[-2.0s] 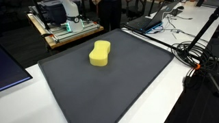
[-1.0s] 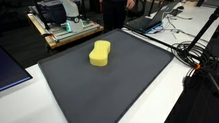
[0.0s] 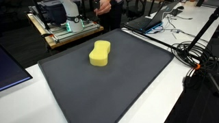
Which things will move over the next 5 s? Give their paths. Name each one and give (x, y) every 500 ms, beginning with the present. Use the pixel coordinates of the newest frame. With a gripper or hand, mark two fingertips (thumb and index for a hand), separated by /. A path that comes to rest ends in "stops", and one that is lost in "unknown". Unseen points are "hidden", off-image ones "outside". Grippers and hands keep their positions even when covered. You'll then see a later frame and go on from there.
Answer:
thin wooden stick: (97, 11) (95, 9) (94, 6) (93, 4) (91, 4) (89, 3) (93, 15) (99, 29) (105, 43) (112, 51) (118, 51)
white handheld controller: (118, 0) (118, 0) (118, 0) (116, 0) (107, 1) (99, 2) hidden hidden hidden hidden hidden
hand on the left: (100, 10)/(96, 14) outside outside outside outside (100, 3)/(98, 5) outside outside outside (99, 1)/(98, 3) (100, 1)/(98, 3)
gripper: outside outside outside outside outside outside (103, 29)/(104, 28) (104, 36)/(105, 36) (105, 39)/(106, 38) (113, 48)/(113, 47) (120, 49)/(121, 48)

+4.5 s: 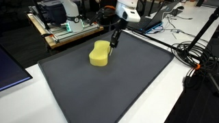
thin wooden stick: (112, 51) (117, 51) (118, 47) (119, 43) (116, 34) (113, 23) (109, 16) (106, 14) (100, 9) (90, 6) (78, 11)
gripper: (112, 47)/(113, 46) (120, 49)/(121, 48) (120, 45)/(121, 44) (121, 40)/(121, 40) (122, 31)/(122, 31) (118, 18)/(118, 18) (109, 11)/(110, 10) (107, 10)/(108, 10) (99, 1)/(100, 1) outside (73, 8)/(75, 7)

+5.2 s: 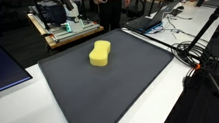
thin wooden stick: (73, 14) (70, 19) (68, 25) (76, 34) (82, 40) (87, 43) (92, 47) (98, 50) (105, 53) (112, 56) (117, 55)
white handheld controller: (103, 0) (107, 5) (111, 8) (117, 8) hidden hidden hidden hidden hidden hidden hidden
hand on the left: (102, 1)/(99, 4) (106, 5)/(103, 9) (110, 9)/(107, 13) (117, 10)/(113, 14) outside outside outside outside outside outside (99, 1)/(97, 3)
gripper: (70, 11)/(71, 10) (65, 17)/(67, 16) (65, 26)/(67, 25) (67, 33)/(69, 32) (82, 37)/(83, 36) (87, 42)/(88, 41) (89, 44)/(90, 42) (93, 47)/(94, 45) (101, 53)/(101, 51) (112, 54)/(112, 52) (117, 53)/(118, 52)

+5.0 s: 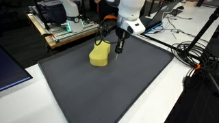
yellow sponge: (100, 53) (100, 53) (100, 53) (100, 53) (100, 53) (100, 53) (100, 53) (98, 51) (98, 50) (97, 50) (92, 49)
thin wooden stick: (117, 55) (113, 46) (107, 35) (97, 37) (88, 39) (88, 44) (90, 50) (90, 54) (91, 56) (90, 57) (88, 60)
gripper: (117, 53)/(118, 52) (113, 43)/(114, 42) (107, 31)/(108, 31) (96, 27)/(97, 26) (85, 33)/(87, 33) (86, 41)/(87, 40) (88, 47)/(89, 46) (88, 53)/(88, 51) (88, 54)/(89, 53) (88, 55)/(89, 54) (85, 60)/(86, 58)

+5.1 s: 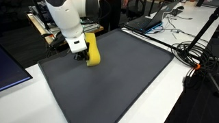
yellow sponge: (91, 49) (91, 49) (91, 49) (92, 49) (92, 49) (92, 49) (96, 49) stops
thin wooden stick: (88, 60) (88, 61) (88, 61) (88, 61) (90, 60) (95, 55) (100, 48) (106, 42) (107, 36) (101, 35) (94, 44)
gripper: (85, 60)/(86, 59) (85, 61)/(86, 59) (85, 61)/(86, 60) (85, 61)/(86, 60) (87, 59)/(88, 58) (93, 54)/(94, 53) (99, 45)/(100, 44) (106, 39)/(107, 38) (106, 32)/(107, 31) (94, 28)/(95, 27) (84, 41)/(85, 39)

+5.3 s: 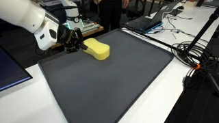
thin wooden stick: (88, 50) (89, 57) (97, 61) (101, 61) (105, 61) (108, 60) (109, 58) (111, 57) (112, 52) (112, 49) (112, 47)
gripper: (84, 49)/(85, 47) (83, 56)/(84, 55) (92, 61)/(93, 59) (102, 63)/(102, 61) (106, 61)/(107, 60) (109, 58)/(110, 58) (110, 56)/(111, 55) (111, 55)/(112, 54) (114, 49)/(115, 49) (115, 46)/(116, 46) (114, 44)/(115, 45)

